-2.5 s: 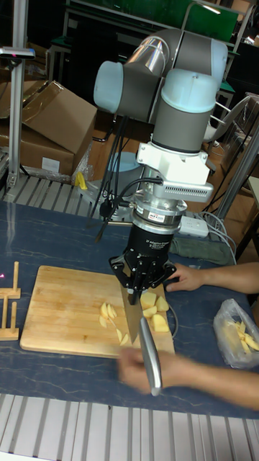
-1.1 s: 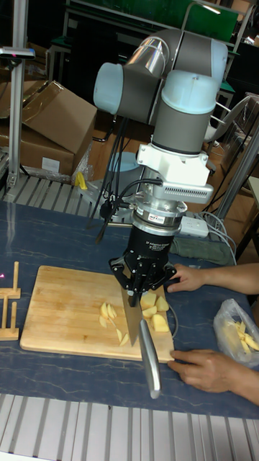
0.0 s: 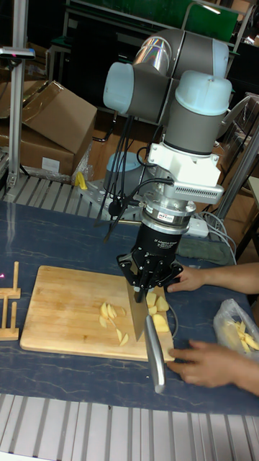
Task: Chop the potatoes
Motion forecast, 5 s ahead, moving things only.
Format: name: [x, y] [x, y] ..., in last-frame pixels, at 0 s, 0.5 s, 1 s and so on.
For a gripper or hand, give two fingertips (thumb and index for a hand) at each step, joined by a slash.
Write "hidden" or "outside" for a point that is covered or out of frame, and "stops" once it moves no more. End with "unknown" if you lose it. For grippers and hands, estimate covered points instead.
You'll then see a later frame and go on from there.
cluster of potato slices: [108, 311] [108, 311] [108, 311] [105, 310] [98, 309] [90, 308] [90, 308] [90, 307] [90, 307] [89, 307] [87, 307]
thin potato slice: [103, 322] [103, 322] [103, 322] [102, 321] [100, 321] [99, 320] [99, 320] [99, 320] [98, 320] [93, 319] [89, 317]
potato wedge: [119, 335] [119, 335] [119, 335] [119, 335] [119, 335] [119, 335] [119, 335] [119, 335] [105, 332] [93, 329] [85, 327]
potato wedge: [124, 339] [124, 339] [124, 339] [124, 339] [124, 339] [124, 339] [124, 339] [124, 339] [109, 337] [97, 334] [89, 332]
hand on the left: [189, 342]/[169, 352] [175, 334]/[158, 342] [160, 325]/[146, 331] [145, 317]/[132, 321] [128, 308]/[113, 310] [111, 299]/[94, 299] [115, 300]/[100, 299] [119, 302]/[106, 298] [119, 313]/[102, 314] [118, 311]/[101, 315] [114, 308]/[97, 314]

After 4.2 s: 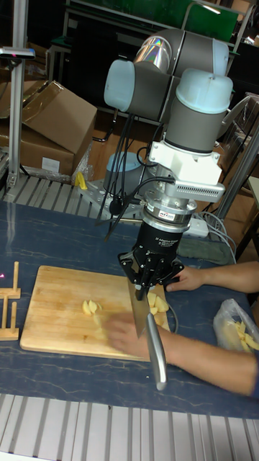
steel kitchen knife: [146, 324] [145, 324] [145, 324] [144, 323] [144, 323] [144, 322] [144, 321] [142, 320] [141, 322] [140, 323] [135, 328]
thin potato slice: [97, 320] [90, 318] [89, 317] [88, 317] stops
potato wedge: [100, 331] [88, 328] [83, 327] [81, 327] stops
potato wedge: [103, 337] [92, 333] [87, 332] [85, 333] stops
black two-finger gripper: [138, 299]/[141, 299] [137, 299]/[140, 299] [136, 299]/[139, 299] [136, 299]/[139, 299] [136, 298]/[139, 299] [136, 298]/[139, 298] [135, 297]/[138, 297] [134, 296]/[137, 296] [133, 297]/[136, 298] [132, 299]/[135, 299] [129, 303]/[132, 303]
hand on the left: [119, 317]/[101, 320] [118, 308]/[101, 311] [111, 310]/[93, 318] [109, 313]/[91, 321] [117, 311]/[101, 316] [124, 308]/[110, 310] [123, 305]/[108, 305] [107, 302]/[87, 300] [133, 320]/[115, 324] [159, 338]/[143, 347] [174, 349]/[160, 361]

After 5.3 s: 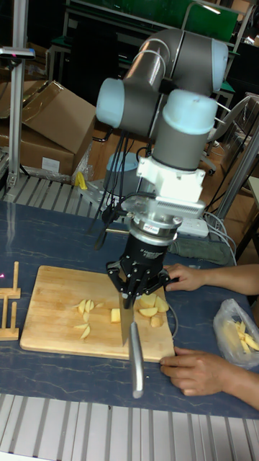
steel kitchen knife: [130, 333] [121, 337] [119, 338] [118, 336] [119, 330] [120, 327] [120, 323] [120, 321] [119, 321] [120, 322] [121, 323]
black two-finger gripper: [125, 308]/[128, 308] [119, 312]/[122, 313] [117, 315]/[120, 315] [116, 314]/[120, 314] [117, 308]/[121, 309] [117, 306]/[121, 306] [118, 303]/[121, 304] [118, 301]/[121, 301] [116, 302]/[120, 302] stops
hand on the left: [174, 349]/[160, 361] [174, 349]/[160, 361] [174, 349]/[160, 361] [181, 340]/[167, 348] [196, 318]/[184, 316] [195, 322]/[181, 321] [186, 336]/[171, 340] [180, 347]/[163, 356] stops

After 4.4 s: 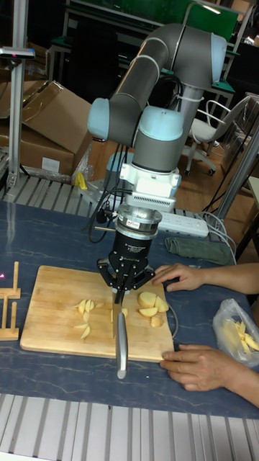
steel kitchen knife: [119, 322] [121, 323] [122, 323] [123, 324] [123, 325] [123, 326] [123, 327] stops
black two-finger gripper: [116, 303]/[120, 303] [117, 303]/[121, 304] [119, 304]/[122, 304] [119, 304]/[123, 305] [119, 305]/[123, 305] [119, 306]/[123, 306] [118, 307]/[122, 308] stops

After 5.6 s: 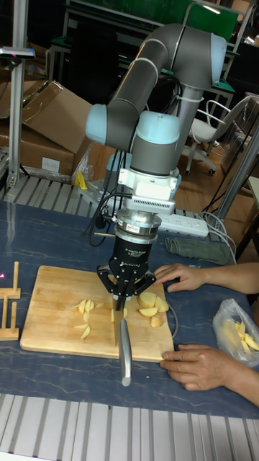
steel kitchen knife: [122, 329] [121, 331] [122, 331] [123, 329] [124, 326] [125, 326] [125, 329] [125, 329] [127, 328] [129, 328] [130, 330]
potato wedge: [85, 333] [85, 333] [85, 333] [85, 333] [85, 333] [86, 334] [88, 336] stops
black two-finger gripper: [117, 310]/[121, 310] [117, 312]/[121, 312] [118, 312]/[121, 312] [119, 309]/[123, 309] [120, 306]/[124, 307] [121, 307]/[124, 307] [120, 309]/[124, 310] [121, 309]/[124, 310] [122, 307]/[125, 308] [124, 308]/[127, 308] [124, 309]/[128, 310]
hand on the right: [168, 290]/[154, 282] [168, 290]/[154, 282] [167, 289]/[154, 282] [166, 288]/[154, 282] [165, 288]/[155, 282] [164, 287]/[155, 282] [162, 286]/[155, 280] stops

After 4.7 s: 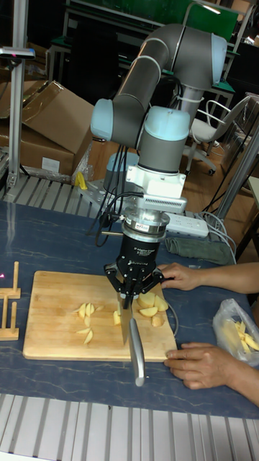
steel kitchen knife: [130, 329] [130, 330] [130, 332] [129, 334] [128, 336] [128, 335] [128, 334] [127, 334] [127, 333] [127, 331] [127, 329]
potato chunk: [121, 317] [121, 317] [121, 317] [121, 317] [121, 317] [121, 317] [121, 317] [121, 317] [121, 316] [121, 313] [121, 311]
black two-finger gripper: [125, 308]/[128, 309] [124, 310]/[127, 310] [124, 311]/[127, 312] [123, 314]/[126, 314] [122, 316]/[125, 316] [122, 315]/[125, 315] [122, 314]/[125, 314] [121, 314]/[125, 314] [121, 313]/[125, 314] [121, 311]/[124, 312] [121, 309]/[124, 310]

